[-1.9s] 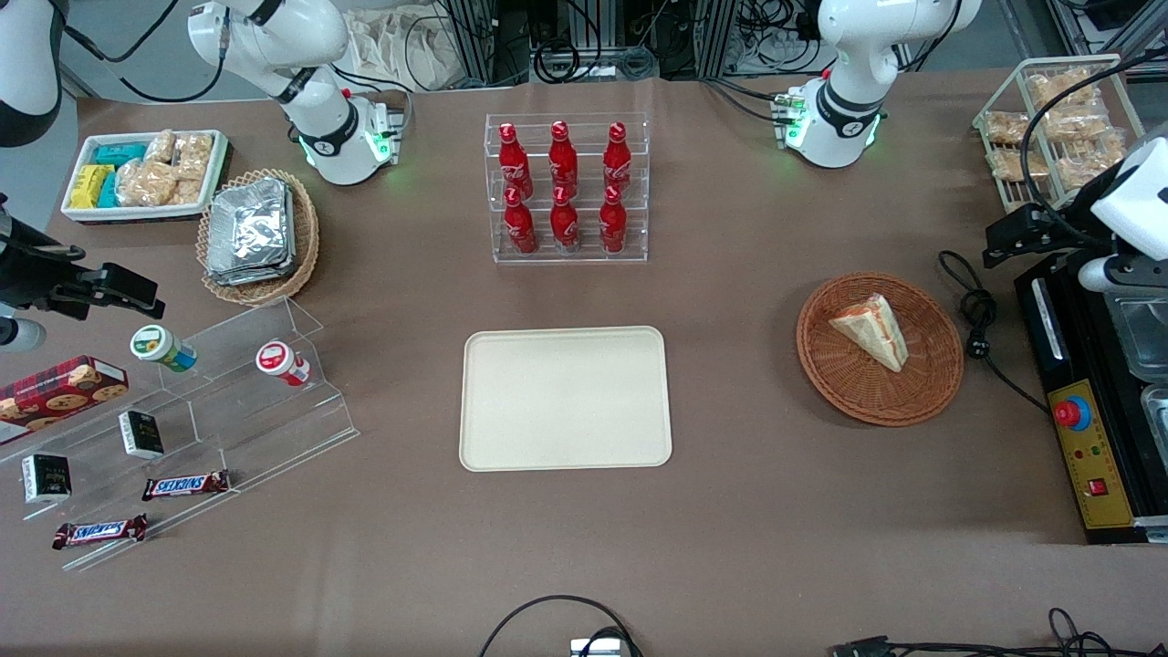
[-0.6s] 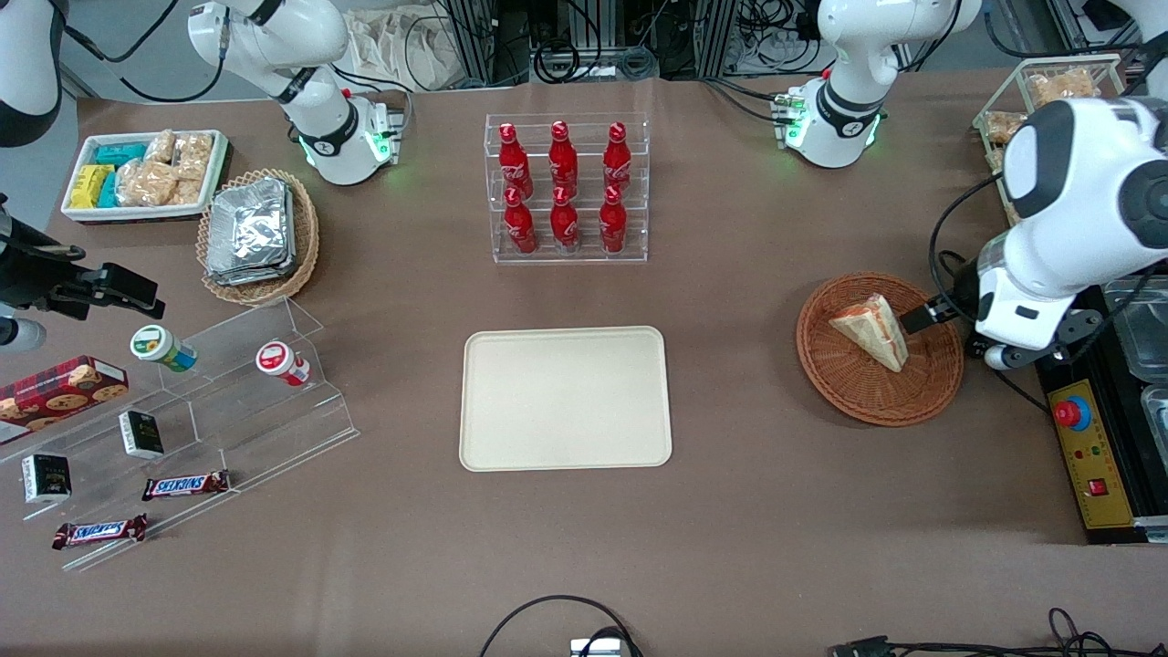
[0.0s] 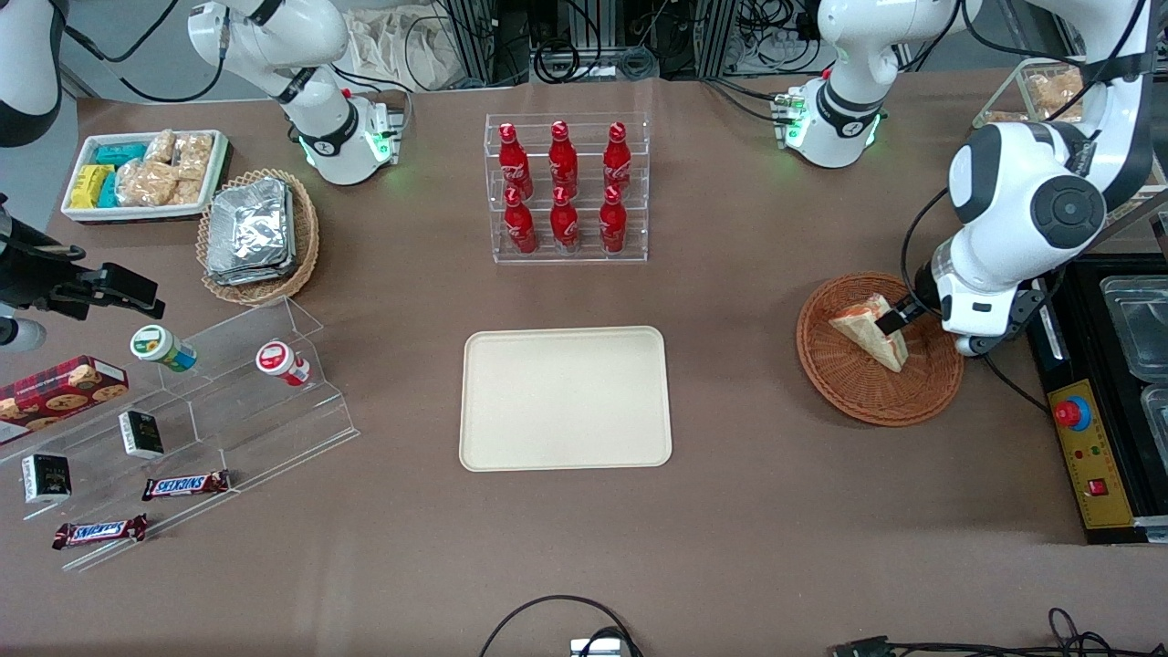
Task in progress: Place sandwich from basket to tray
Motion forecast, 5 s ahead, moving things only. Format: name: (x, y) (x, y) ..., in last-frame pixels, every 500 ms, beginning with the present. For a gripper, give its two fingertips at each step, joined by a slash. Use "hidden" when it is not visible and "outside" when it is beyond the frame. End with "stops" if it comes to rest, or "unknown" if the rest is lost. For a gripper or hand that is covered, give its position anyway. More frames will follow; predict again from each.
wrapped triangular sandwich: (872, 330) (872, 330) (872, 330) (872, 330) (872, 331) (877, 335) (888, 340) (867, 347) (799, 352) (721, 357) (662, 369)
gripper: (882, 325)/(922, 292) (869, 328)/(903, 295) (864, 325)/(897, 294) (856, 331)/(888, 301) (855, 331)/(875, 312) (862, 326)/(874, 317) (886, 319)/(896, 315) (878, 317)/(888, 316) (800, 322)/(811, 323) (713, 316)/(723, 316) (653, 338)/(663, 338)

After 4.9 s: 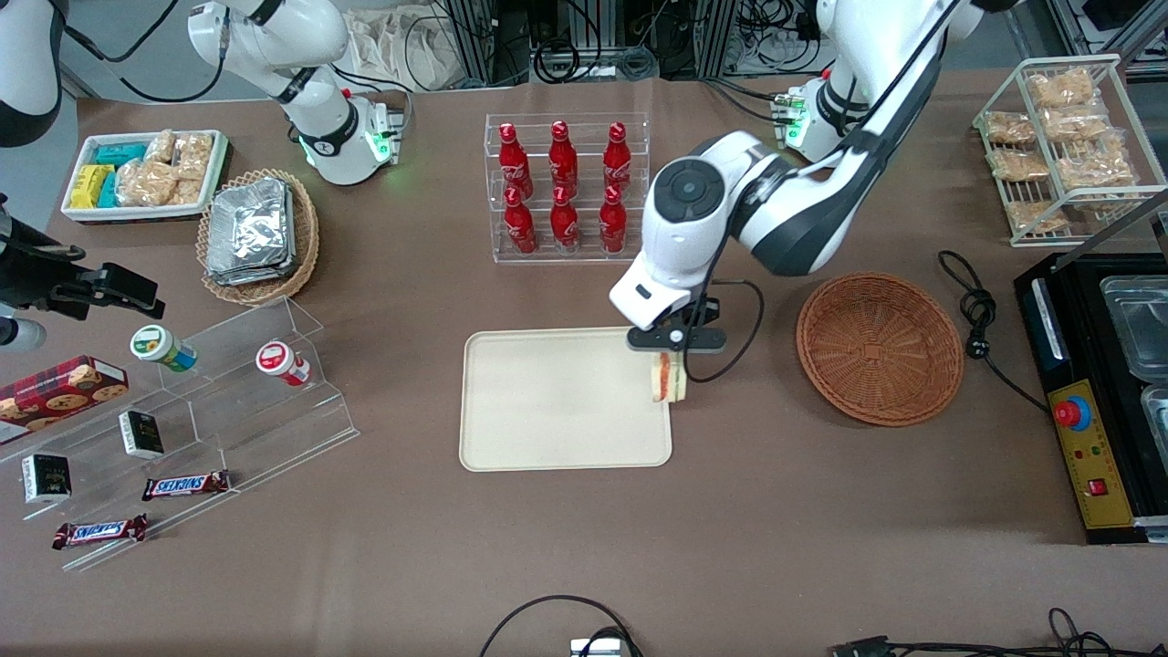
wrapped triangular sandwich: (668, 367) (641, 376) (629, 373) stops
gripper: (664, 332)/(674, 333) (639, 348)/(648, 349) (621, 348)/(629, 348) (623, 351)/(632, 352) (621, 350)/(634, 351) (603, 351)/(648, 353) (608, 367)/(658, 366) (623, 385)/(678, 377) (700, 414)/(759, 395) (794, 428)/(856, 400) (860, 409)/(928, 385)

